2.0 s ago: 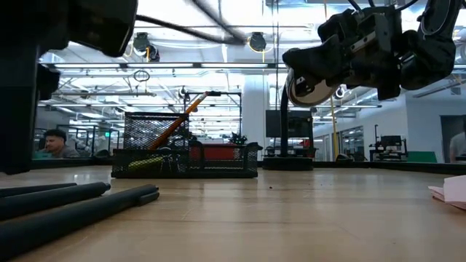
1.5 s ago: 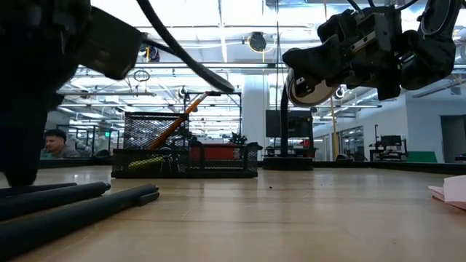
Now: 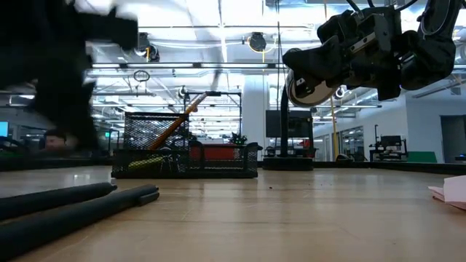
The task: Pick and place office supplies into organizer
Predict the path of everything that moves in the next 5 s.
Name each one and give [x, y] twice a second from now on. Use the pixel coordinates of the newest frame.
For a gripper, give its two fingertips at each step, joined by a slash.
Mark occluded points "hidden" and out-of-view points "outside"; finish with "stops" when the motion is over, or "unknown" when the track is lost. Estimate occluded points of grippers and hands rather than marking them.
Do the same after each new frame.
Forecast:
black pen: [55, 151] [111, 51] [143, 53] [157, 88] [163, 107] [166, 115] [168, 122] [166, 129] [162, 135] stops
robot's left gripper: [92, 148]/[91, 151] [148, 30]/[149, 30] [158, 42]/[159, 41] [173, 70]/[173, 69] [179, 113]/[179, 113] [181, 117]/[181, 116] [181, 115]/[181, 115] [181, 114]/[181, 112] [187, 92]/[187, 89] [152, 72]/[152, 66] [93, 133]/[97, 127]

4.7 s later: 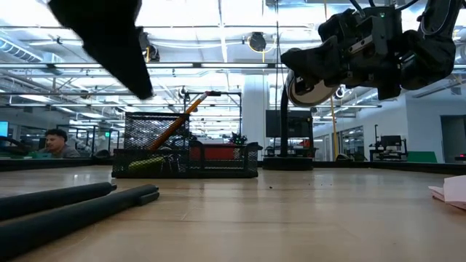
black pen: [49, 199] [49, 199] [49, 199] [49, 199] [50, 199] [67, 199] [108, 124] [127, 40] [141, 29] [170, 35] [173, 68]
black pen: [69, 218] [69, 218] [69, 218] [69, 218] [69, 218] [122, 215] stops
robot's left gripper: [148, 99]/[147, 94] [60, 104]/[73, 94] [58, 129]/[77, 123] [49, 160]/[69, 157] [2, 253]/outside [15, 254]/[16, 256] [132, 163]/[133, 163] outside [140, 19]/[141, 19] [181, 18]/[181, 17] [177, 65]/[176, 64]

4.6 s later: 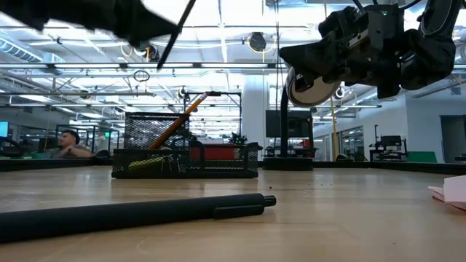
black pen: [177, 31] [173, 77] [178, 100] [177, 115] [173, 122] [169, 124] [161, 131] stops
black pen: [125, 215] [125, 215] [125, 215] [125, 215] [125, 215] [125, 215] [125, 215] [125, 215] [121, 213] [114, 208] [112, 203]
robot's left gripper: [181, 29]/[181, 27] [177, 73]/[177, 72] [183, 96]/[183, 96] [181, 115]/[181, 115] [180, 118]/[180, 117] [187, 96]/[187, 92] [201, 36]/[201, 28] [200, 115]/[203, 105] [162, 154]/[154, 136] [168, 224]/[156, 244] [125, 222]/[110, 252]
robot's right gripper: [280, 51]/[280, 51] [280, 51]/[280, 51] [279, 51]/[279, 51] [279, 52]/[279, 52] [279, 52]/[279, 52] [279, 52]/[279, 52] [279, 55]/[279, 55] [280, 71]/[280, 71] [280, 72]/[280, 72] [280, 73]/[280, 74] [281, 78]/[281, 78]

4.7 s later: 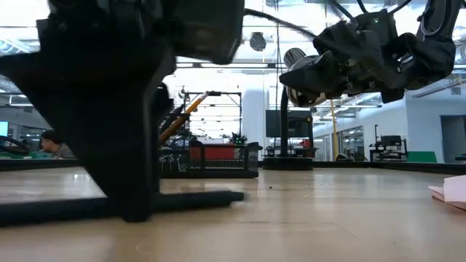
black pen: [111, 207] [113, 200] [115, 193] [123, 190] [130, 189] [135, 189] [153, 127] [176, 25] [176, 19] [169, 36] [166, 76]
robot's left gripper: [126, 236]/outside [120, 212]/[105, 242] [140, 206]/[137, 230] [156, 204]/[160, 225] [163, 194]/[174, 208] [161, 209]/[167, 218] [199, 176]/[202, 178] [224, 15]/[225, 15] [172, 3]/[173, 3] [176, 18]/[176, 17] [173, 68]/[173, 67]

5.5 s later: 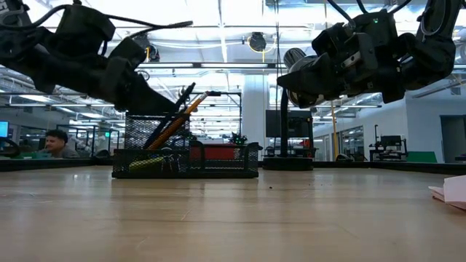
black pen: [170, 116] [167, 119] [163, 132] stops
robot's left gripper: [179, 107]/[179, 107] [174, 120]/[174, 120] [176, 114]/[175, 112] [188, 99]/[186, 94] [193, 26]/[191, 19] [25, 30]/outside outside outside outside outside outside
robot's right gripper: [279, 80]/[279, 80] [279, 80]/[279, 80] [279, 80]/[279, 80] [279, 80]/[279, 80] [280, 84]/[279, 84] [283, 91]/[283, 91] [282, 74]/[281, 74] stops

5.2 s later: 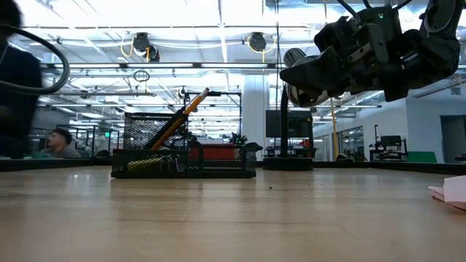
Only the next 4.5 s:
red-handled scissors: hidden hidden hidden hidden [42, 97] [101, 38] [145, 15] [155, 49] [165, 82] [173, 109]
robot's left gripper: outside outside outside outside [88, 80]/[89, 78] outside outside outside [182, 53]/[182, 52] [192, 90]/[192, 90]

